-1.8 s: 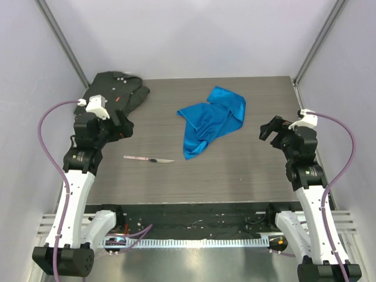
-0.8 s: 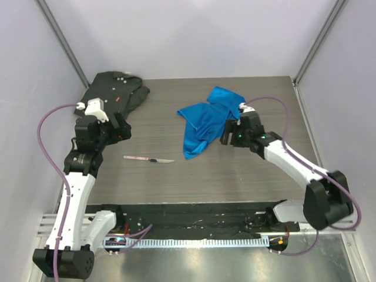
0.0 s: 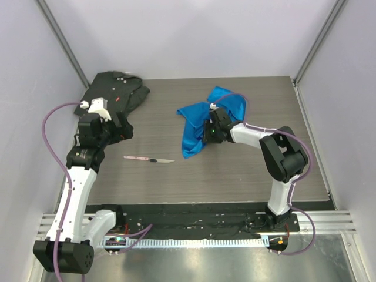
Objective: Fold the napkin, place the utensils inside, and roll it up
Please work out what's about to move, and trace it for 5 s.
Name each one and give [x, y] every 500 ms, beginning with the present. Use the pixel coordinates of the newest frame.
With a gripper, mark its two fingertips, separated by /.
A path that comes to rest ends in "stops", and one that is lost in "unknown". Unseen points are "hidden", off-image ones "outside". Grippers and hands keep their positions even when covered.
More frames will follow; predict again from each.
blue cloth napkin: [211, 119] [218, 129] [223, 137] [224, 141] [224, 141] [220, 139] [200, 141] [192, 143] stops
robot's left gripper: [112, 131]/[132, 126] [115, 132]/[134, 127] [159, 143]/[176, 140] [177, 142]/[191, 140] [186, 143]/[198, 141] [193, 135]/[193, 135] [157, 124]/[157, 124] [151, 133]/[151, 133] stops
robot's right gripper: [202, 141]/[208, 142] [214, 146]/[214, 146] [237, 157]/[238, 157] [233, 160]/[247, 159] [231, 160]/[247, 160] [228, 163]/[244, 163] [218, 175]/[232, 176] [208, 186]/[218, 184] [205, 189]/[215, 189] stops

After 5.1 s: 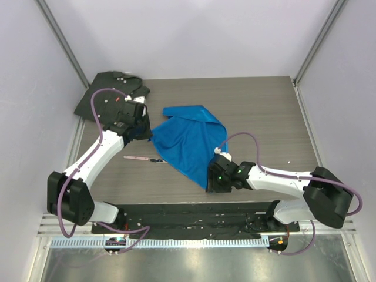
blue cloth napkin: [192, 143] [192, 143] [189, 136] [194, 119] [200, 126] [207, 107] [210, 89] [210, 114] [210, 123] stops
robot's left gripper: [151, 134]/[151, 134] [151, 134]/[151, 134] [151, 124]/[151, 124] [138, 84]/[138, 84] [132, 75]/[132, 75] [159, 62]/[159, 62] [157, 67]/[157, 67] [154, 146]/[172, 149] [138, 131]/[159, 133] [128, 118]/[149, 117] [127, 121]/[148, 119]
robot's right gripper: [206, 191]/[216, 191] [208, 189]/[209, 190] [213, 161]/[213, 161] [249, 95]/[249, 95] [268, 81]/[268, 81] [262, 60]/[262, 60] [271, 68]/[271, 68] [262, 138]/[276, 142] [255, 131]/[271, 136] [223, 140]/[235, 143] [216, 144]/[227, 147]

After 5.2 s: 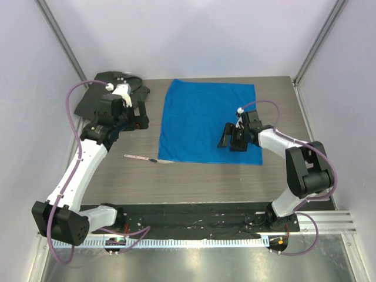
blue cloth napkin: [210, 123] [217, 127] [223, 133] stops
robot's left gripper: [127, 121]/[148, 119] [128, 121]/[148, 120] [130, 122]/[151, 121] [143, 122]/[161, 121] [133, 121]/[150, 117] [122, 125]/[139, 117] stops
robot's right gripper: [218, 146]/[231, 150] [232, 150]/[244, 156] [241, 155]/[254, 161] [201, 157]/[214, 155] [179, 171]/[190, 165] [174, 178]/[182, 171] [176, 178]/[182, 173] [178, 179]/[181, 176] [178, 178]/[178, 178] [181, 174]/[181, 174] [188, 161]/[188, 161]

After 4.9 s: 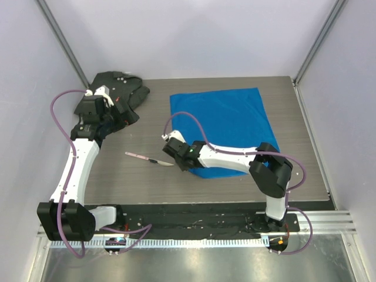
blue cloth napkin: [224, 133] [226, 131] [230, 128] [234, 122] [236, 119] [237, 117] [238, 116] stops
robot's right gripper: [186, 164]/[186, 163] [200, 147]/[200, 147] [219, 129]/[219, 129] [234, 108]/[234, 108] [240, 97]/[240, 97] [243, 91]/[243, 91] [248, 89]/[248, 89] [250, 89]/[250, 89] [253, 87]/[253, 87] [251, 86]/[256, 86] [243, 79]/[255, 78]

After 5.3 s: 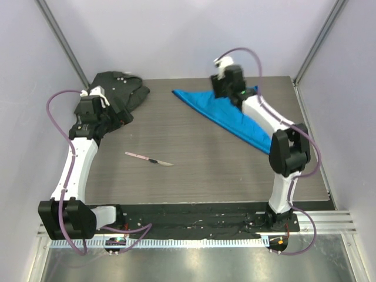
pink-handled knife: [149, 159] [149, 159] [149, 159] [150, 159] [156, 159] [168, 158] [173, 157] [173, 157] [174, 157] [177, 156] [201, 138]
robot's left gripper: [114, 125]/[132, 116] [93, 129]/[110, 116] [92, 129]/[108, 116] [93, 128]/[109, 116] [93, 128]/[110, 116] [95, 128]/[111, 115] stops
robot's right gripper: [214, 91]/[225, 87] [157, 152]/[165, 142] [142, 160]/[146, 150] [144, 158]/[146, 152] [151, 156]/[151, 155] [186, 146]/[186, 146] [176, 151]/[180, 148] [169, 155]/[173, 151] [169, 155]/[172, 153] [174, 152]/[174, 152] [204, 129]/[204, 129]

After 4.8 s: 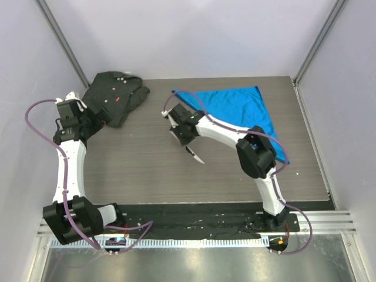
pink-handled knife: [187, 147] [216, 128] [230, 120] [232, 121] [233, 121] [233, 123] [234, 122] [234, 122] [234, 122] [233, 122] [230, 124]
robot's right gripper: [184, 143]/[185, 143] [218, 121]/[218, 121] [227, 118]/[227, 118] [227, 117]/[227, 117] [229, 118]/[229, 118] [229, 121]/[231, 118] [228, 114]/[232, 111] [215, 123]/[219, 118] [214, 122]/[218, 118] [216, 121]/[216, 121] [211, 124]/[211, 124]

